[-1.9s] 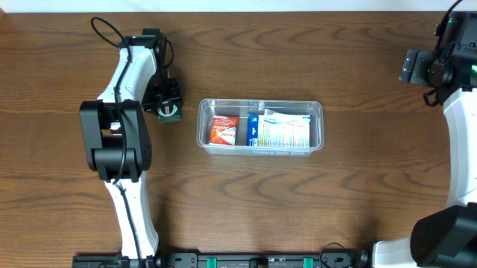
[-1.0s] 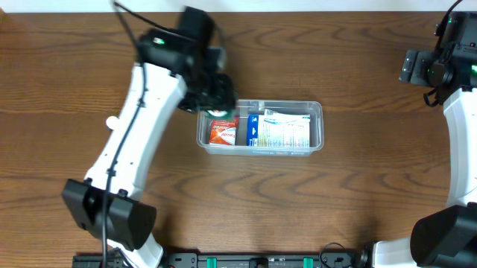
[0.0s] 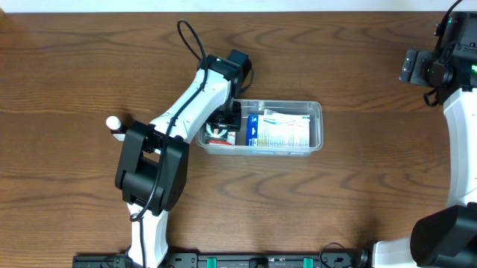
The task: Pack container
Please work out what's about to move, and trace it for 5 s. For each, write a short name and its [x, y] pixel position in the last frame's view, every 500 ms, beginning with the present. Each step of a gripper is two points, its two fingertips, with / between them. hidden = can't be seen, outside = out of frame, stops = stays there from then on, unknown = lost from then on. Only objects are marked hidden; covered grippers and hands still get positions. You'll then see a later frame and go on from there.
dark bottle with white cap: [120, 129] [120, 129] [120, 129] [120, 129] [120, 129] [120, 129] [120, 129] [122, 127] [121, 128] [157, 124] [212, 119]
left gripper: [205, 124]/[230, 127] [203, 120]/[235, 124] [191, 117]/[226, 120] [132, 122]/[171, 115] [106, 131]/[144, 114] [103, 139]/[137, 114] [105, 137]/[135, 115] [110, 131]/[127, 118] [106, 129]/[121, 118] [143, 127]/[158, 116] [201, 125]/[216, 114]

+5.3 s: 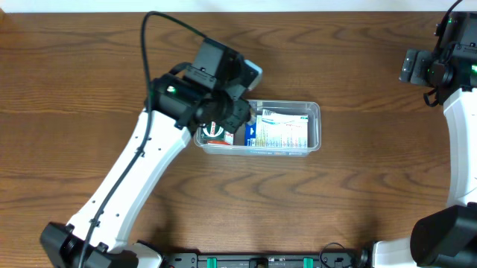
dark bottle with white cap: [241, 116] hidden hidden hidden [238, 131] [238, 130] hidden hidden hidden hidden [238, 130]
left gripper: [232, 124]/[247, 112] [236, 130]/[250, 116] [234, 136]/[247, 123] [233, 134]/[246, 122] [232, 133]/[245, 121] [232, 132]/[245, 120] [232, 134]/[245, 121] [232, 138]/[247, 124] [232, 141]/[251, 125] [219, 163]/[242, 142] [183, 220]/[207, 194]

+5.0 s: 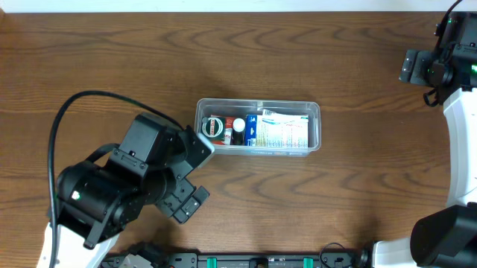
left gripper: [183, 220]/[207, 194] [164, 177]/[198, 175] [145, 140]/[187, 156] [118, 132]/[167, 141] [129, 138]/[174, 146] [130, 144]/[174, 151] stops
right gripper: [401, 80]/[408, 51] [401, 80]/[408, 51] [401, 80]/[408, 51] [401, 80]/[408, 51] [401, 80]/[408, 51] [401, 80]/[408, 51] [401, 80]/[408, 51] [401, 80]/[408, 51] [401, 80]/[408, 51] [390, 83]/[419, 67] [377, 87]/[432, 86]

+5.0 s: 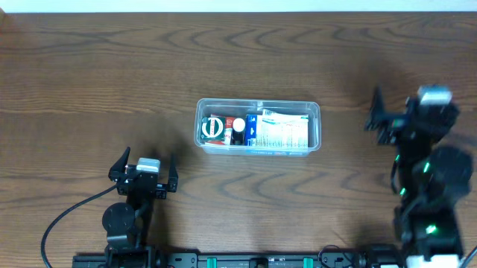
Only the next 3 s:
right gripper: [377, 87]/[432, 86] [364, 113]/[415, 111] [351, 139]/[397, 136] [346, 149]/[391, 146] stops

